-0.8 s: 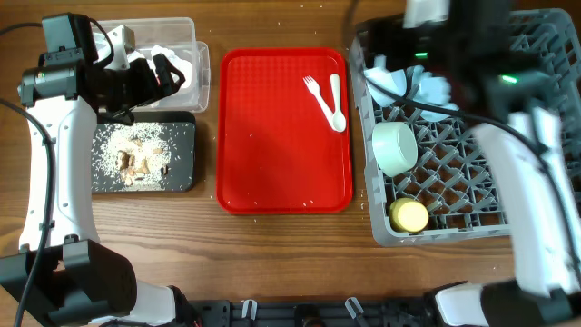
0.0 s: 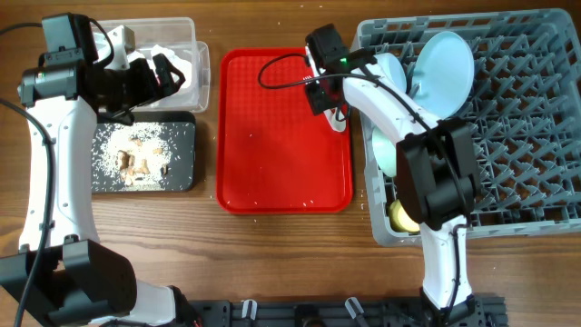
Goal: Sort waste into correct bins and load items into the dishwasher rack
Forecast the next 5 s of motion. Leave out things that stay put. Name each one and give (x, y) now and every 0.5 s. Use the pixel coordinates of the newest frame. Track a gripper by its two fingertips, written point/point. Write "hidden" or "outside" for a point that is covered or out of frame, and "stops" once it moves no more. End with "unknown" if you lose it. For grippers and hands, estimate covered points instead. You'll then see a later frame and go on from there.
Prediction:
white plastic spoon: (338, 104) (338, 104) (336, 115) (387, 128) (451, 141) (447, 173) (430, 164) hidden (430, 164) hidden (430, 164)
white plastic fork: (320, 101) (320, 101) (314, 108) (312, 110) (311, 111) (310, 111) (310, 111) (310, 111) (316, 113) (376, 136) (450, 169)
robot's right gripper: (316, 102)/(338, 92) (325, 98)/(338, 95) (334, 107)/(336, 107) (329, 132)/(330, 132) (451, 114)/(455, 115) (445, 168)/(461, 174) (321, 81)/(345, 79) (296, 88)/(316, 84) (304, 100)/(312, 99) (416, 82)/(428, 83) (445, 135)/(473, 145)

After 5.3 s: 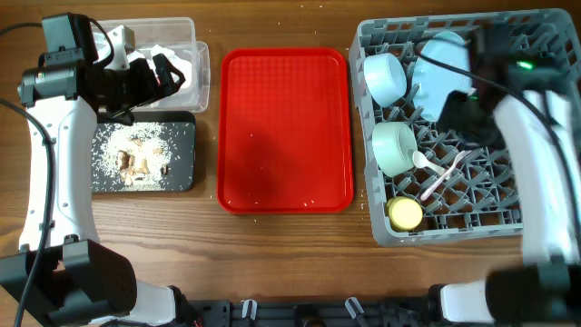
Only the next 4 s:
robot's left gripper: (145, 96)/(184, 79) (145, 96)/(184, 79) (145, 96)/(184, 79) (145, 96)/(184, 79) (147, 104)/(186, 86) (149, 130)/(196, 131) (153, 170)/(199, 172) stops
robot's right gripper: (451, 125)/(485, 136) (502, 175)/(563, 201) (418, 146)/(468, 142) (409, 168)/(455, 164) stops

